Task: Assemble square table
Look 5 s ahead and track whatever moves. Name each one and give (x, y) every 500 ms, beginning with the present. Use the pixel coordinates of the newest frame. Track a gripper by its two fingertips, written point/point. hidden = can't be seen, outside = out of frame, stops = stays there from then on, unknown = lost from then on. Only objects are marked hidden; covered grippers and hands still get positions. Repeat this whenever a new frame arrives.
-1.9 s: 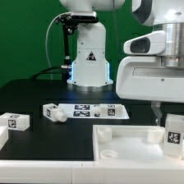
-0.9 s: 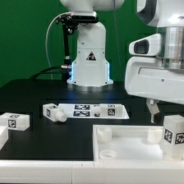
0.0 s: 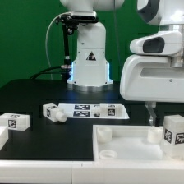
gripper: (158, 126)/outside (168, 127)/outside (172, 126)/outside (170, 125)/outside (163, 127)/outside (163, 129)/outside (168, 129)/outside (168, 128)/(176, 133) (164, 127)/(180, 135) (158, 127)/outside (156, 128)/outside

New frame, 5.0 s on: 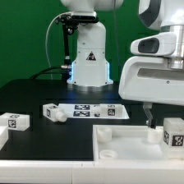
gripper: (156, 128)/outside (167, 129)/outside (165, 128)/(174, 133) (165, 127)/(172, 134) (163, 126)/outside (156, 128)/outside (164, 129)/outside (169, 128)/(182, 133) (175, 128)/(179, 135) (175, 128)/(176, 134) (173, 110)/(179, 121)

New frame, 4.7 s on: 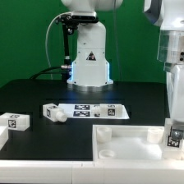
gripper: (175, 128)/(176, 134) (173, 109)/(179, 120) (169, 107)/(176, 117) (153, 96)/(157, 105) (140, 95)/(141, 103) (135, 96)/(135, 105) (115, 98)/(115, 107) (115, 97)/(114, 107) (107, 98)/(104, 108) (108, 105)/(107, 117) (109, 109)/(108, 116)

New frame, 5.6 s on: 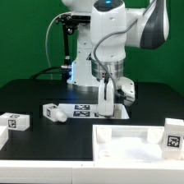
white table leg: (108, 110) (111, 111) (123, 112) (128, 113) (132, 113) (135, 113) stops
gripper: (108, 110)/(108, 115) (109, 110)/(108, 115) (123, 111)/(119, 117) (128, 112)/(122, 117) (134, 112)/(128, 117) (137, 112)/(132, 118) (140, 108)/(130, 120) (144, 93)/(146, 106) (140, 93)/(150, 104) (146, 96)/(169, 103) (135, 102)/(161, 104)

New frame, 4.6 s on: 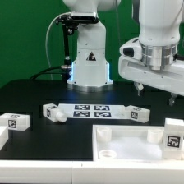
gripper: (145, 96)/(168, 103) (137, 104)/(162, 105) (133, 105)/(156, 103) (140, 107)/(157, 103) (139, 105)/(157, 103) (134, 105)/(151, 105) (135, 107)/(151, 106) (140, 108)/(154, 106) (142, 109)/(156, 107) (134, 114)/(149, 113) (134, 114)/(144, 114)

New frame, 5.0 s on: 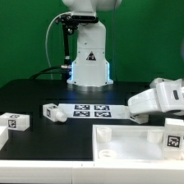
white table leg: (135, 114) (131, 98) (122, 92) (127, 85) (123, 84) (123, 101) (113, 103) (104, 105) (110, 105) (111, 114) (111, 123)
gripper: (134, 114)/(144, 114) (133, 99)/(141, 100) (119, 92)/(130, 92) (122, 82)/(135, 83) (115, 77)/(130, 77) (114, 94)/(129, 94) (106, 95)/(122, 96) (96, 93)/(112, 94) (102, 95)/(119, 96) (103, 107)/(120, 109) (100, 118)/(117, 120)

